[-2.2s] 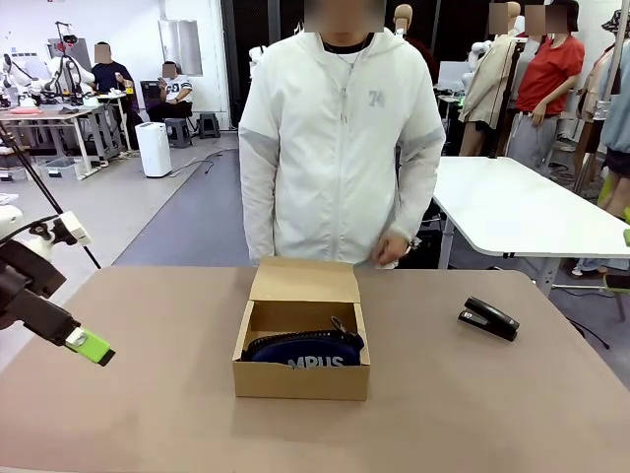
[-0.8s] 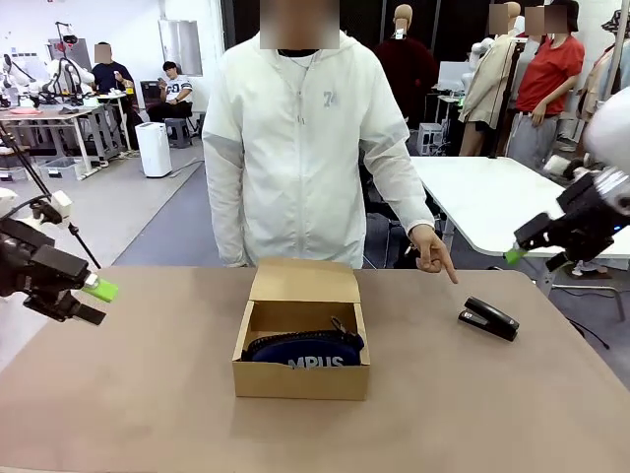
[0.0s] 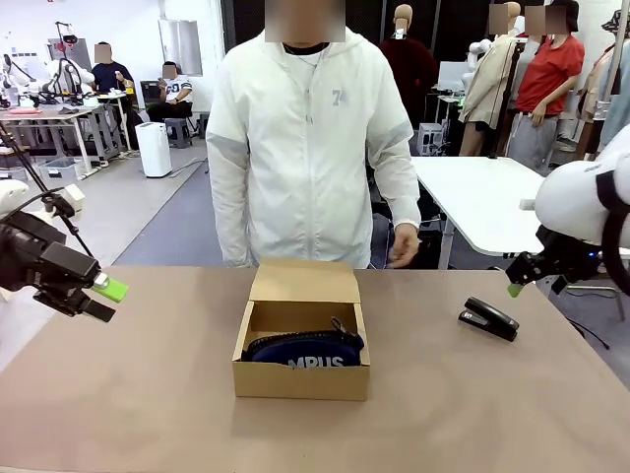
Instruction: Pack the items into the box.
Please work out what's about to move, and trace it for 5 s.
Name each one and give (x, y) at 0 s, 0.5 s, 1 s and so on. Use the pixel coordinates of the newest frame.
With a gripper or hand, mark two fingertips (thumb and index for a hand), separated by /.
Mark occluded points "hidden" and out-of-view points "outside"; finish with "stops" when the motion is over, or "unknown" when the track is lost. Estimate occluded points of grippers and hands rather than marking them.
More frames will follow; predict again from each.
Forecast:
black stapler: (489, 319) (489, 319) (489, 319) (489, 319) (489, 319) (489, 319) (489, 319) (489, 320) (495, 312) (497, 298) (465, 282)
hand on the right: (391, 258)/(392, 267) (377, 273)/(381, 280) outside outside outside outside outside outside outside outside outside
robot's right gripper: (553, 288)/(513, 289) (528, 276)/(493, 274) (521, 275)/(488, 274) (512, 285)/(498, 297) (507, 278)/(494, 293) (500, 302)/(488, 317) (498, 314)/(486, 330) (496, 319)/(490, 328) (496, 320)/(491, 326) (520, 293)/(515, 299) (553, 278)/(548, 283)

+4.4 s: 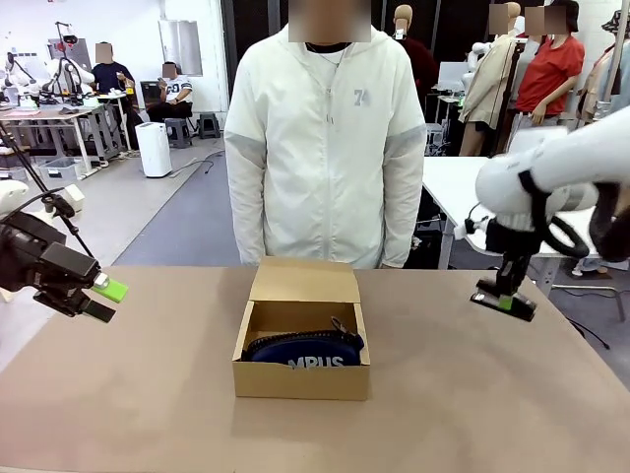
black stapler: (503, 301) (471, 285) (439, 270) (399, 262) (326, 283) (296, 308) (302, 324) (311, 336) stops
robot's right gripper: (509, 302)/(505, 307) (552, 276)/(547, 282) (534, 276)/(530, 282) (393, 261)/(393, 271) (312, 275)/(314, 286) (299, 305)/(301, 314) (305, 319)/(306, 329) (298, 310)/(299, 331) (299, 294)/(299, 320) (349, 251)/(345, 269) (476, 217)/(469, 203)

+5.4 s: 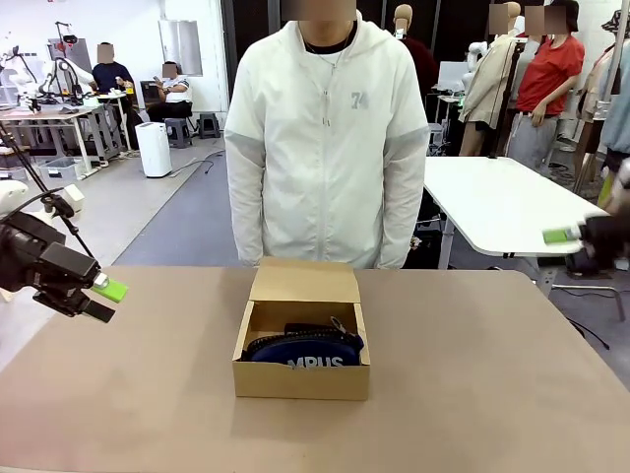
hand on the left: outside outside outside (262, 213)/(253, 220) (251, 61)/(241, 63) (261, 79)/(250, 82) (284, 208)/(272, 219) (299, 276)/(289, 291) (304, 251)/(296, 266) (308, 226)/(304, 241) (297, 227)/(294, 242)
hand on the right: outside outside outside (374, 212)/(380, 220) (384, 61)/(393, 63) (367, 78)/(379, 81) (333, 205)/(346, 217) (311, 273)/(324, 288) (310, 249)/(317, 263) (309, 226)/(311, 237) (324, 228)/(325, 238)
robot's left gripper: (120, 297)/(110, 316) (120, 297)/(110, 316) (120, 297)/(110, 316) (120, 297)/(110, 316) (120, 297)/(110, 316) (120, 297)/(110, 316) (120, 297)/(110, 316) (120, 297)/(110, 316) (139, 294)/(123, 313) (192, 299)/(176, 324) (190, 297)/(175, 321)
robot's right gripper: (537, 264)/(543, 239) (543, 330)/(552, 320) (549, 337)/(558, 326) (547, 335)/(556, 324) (547, 335)/(556, 324) (547, 335)/(556, 324) (547, 335)/(556, 324) (547, 335)/(556, 324) (495, 329)/(489, 316) (406, 320)/(390, 302) (407, 319)/(391, 302)

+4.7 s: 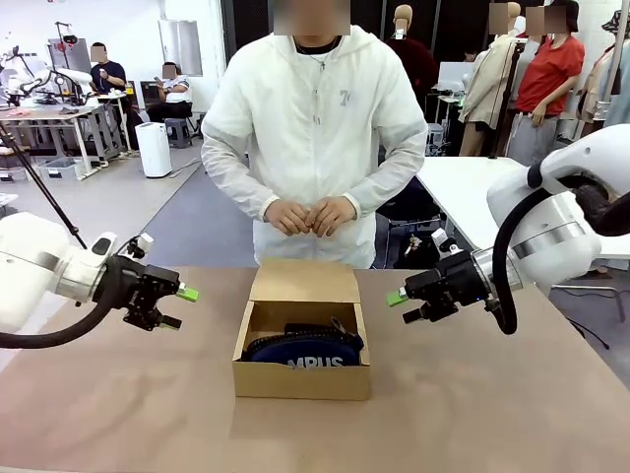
cardboard box with hinged lid: (302, 332) (302, 332) (302, 332) (302, 332) (302, 332) (302, 332) (302, 331) (302, 328) (303, 320) (303, 310) (303, 308)
hand on the left: (310, 216)/(307, 232) (289, 234)/(285, 248) (268, 253)/(263, 265) (251, 268)/(245, 278) (248, 268)/(242, 278) (247, 268)/(241, 278) (248, 270)/(242, 280) stops
hand on the right: (308, 217)/(308, 227) (334, 236)/(336, 246) (361, 255)/(364, 265) (381, 270)/(386, 280) (379, 269)/(384, 279) (378, 269)/(383, 279) (380, 269)/(385, 279) (381, 269)/(386, 279) outside outside outside
robot's left gripper: (196, 299)/(181, 324) (196, 294)/(181, 319) (224, 262)/(213, 291) (250, 260)/(244, 290) (263, 264)/(261, 295) (266, 264)/(266, 294) (270, 274)/(270, 290) (272, 279)/(271, 287) (271, 270)/(271, 277) (267, 266)/(268, 272) (267, 267)/(268, 273)
robot's right gripper: (405, 320)/(390, 301) (405, 315)/(390, 296) (381, 299)/(368, 272) (360, 304)/(347, 275) (348, 297)/(341, 265) (347, 298)/(342, 267) (342, 292)/(339, 275) (340, 288)/(338, 278) (338, 285)/(337, 276) (342, 273)/(341, 268) (342, 275)/(342, 270)

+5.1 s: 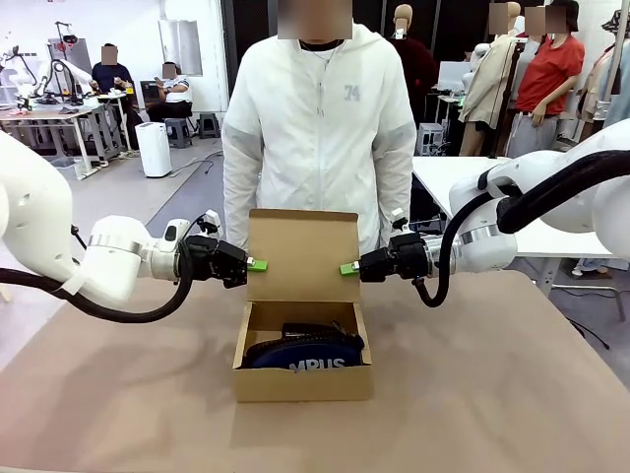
cardboard box with hinged lid: (303, 308) (304, 307) (304, 313) (305, 324) (306, 331) (306, 338) (307, 350) (307, 357) stops
robot's left gripper: (267, 267)/(268, 273) (270, 266)/(271, 270) (272, 267)/(272, 268) (269, 277)/(270, 274) (265, 290)/(269, 283) (250, 297)/(260, 282) (195, 334)/(213, 313) (226, 273)/(228, 257) (271, 301)/(274, 279) (268, 334)/(276, 309) (269, 350)/(280, 323)
robot's right gripper: (342, 275)/(342, 270) (341, 271)/(341, 267) (340, 270)/(340, 271) (340, 275)/(341, 281) (342, 279)/(343, 289) (350, 274)/(354, 295) (381, 277)/(387, 299) (376, 250)/(378, 263) (330, 274)/(330, 295) (330, 300)/(332, 325) (329, 304)/(336, 332)

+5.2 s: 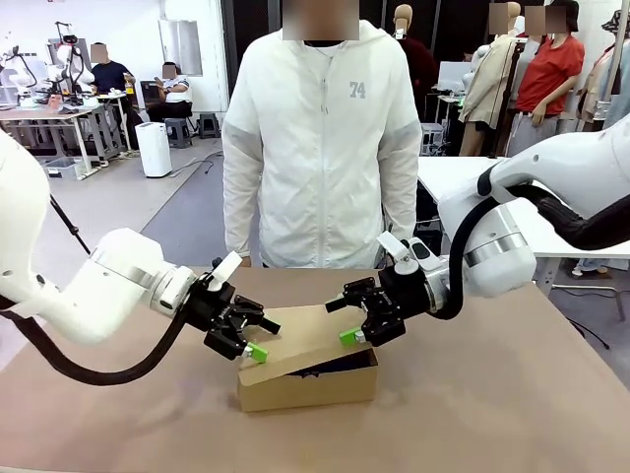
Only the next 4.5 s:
hand on the left: (251, 277)/(245, 287) (249, 277)/(243, 287) (248, 277)/(242, 287) (247, 277)/(241, 287) (248, 277)/(242, 287) (251, 278)/(245, 288) (256, 277)/(250, 287) (261, 274)/(254, 283) (276, 250)/(267, 254) (265, 313)/(252, 335)
hand on the right: outside (384, 274)/(389, 284) (383, 274)/(388, 284) (383, 274)/(388, 284) (385, 276)/(390, 285) (387, 277)/(392, 287) (391, 277)/(396, 287) (394, 276)/(399, 286) (366, 248)/(372, 253) (345, 311)/(354, 337)
robot's left gripper: (267, 357)/(280, 329) (267, 363)/(281, 334) (265, 364)/(278, 337) (264, 360)/(277, 332) (248, 298)/(260, 278) (194, 276)/(210, 290) (117, 248)/(130, 284) stops
robot's right gripper: (327, 310)/(338, 339) (334, 323)/(343, 350) (334, 328)/(340, 356) (332, 330)/(339, 357) (345, 302)/(362, 321) (410, 278)/(422, 266) (481, 290)/(487, 262) stops

